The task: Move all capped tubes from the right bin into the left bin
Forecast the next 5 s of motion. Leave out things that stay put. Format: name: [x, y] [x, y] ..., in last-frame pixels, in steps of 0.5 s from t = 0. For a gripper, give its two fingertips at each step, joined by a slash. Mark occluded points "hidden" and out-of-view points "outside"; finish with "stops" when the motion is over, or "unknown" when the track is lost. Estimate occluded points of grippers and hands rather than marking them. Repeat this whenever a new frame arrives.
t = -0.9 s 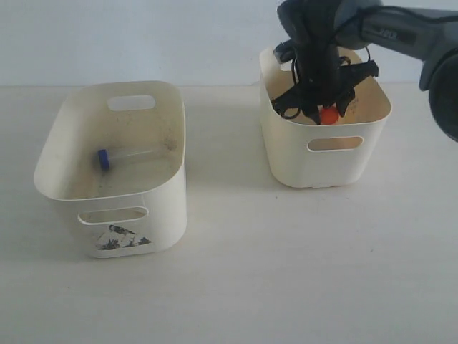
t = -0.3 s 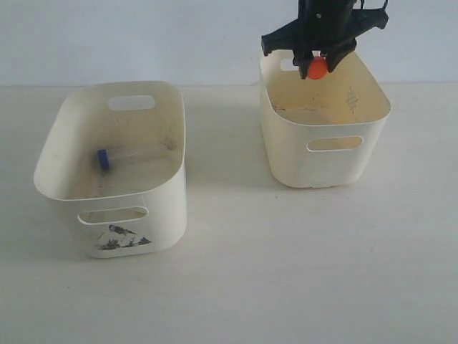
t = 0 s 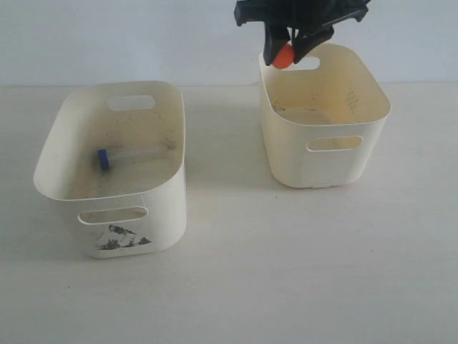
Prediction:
orange-capped clear tube: [283, 55] [152, 94] [110, 205] stops
robot's right gripper: [261, 57]/[286, 55] [122, 94]/[154, 86] [102, 121]/[105, 120] [177, 70]/[177, 70] [303, 73]/[304, 73] [350, 77]/[350, 77] [366, 70]/[366, 70] [366, 70]/[366, 70] [372, 64]/[372, 64] outside outside

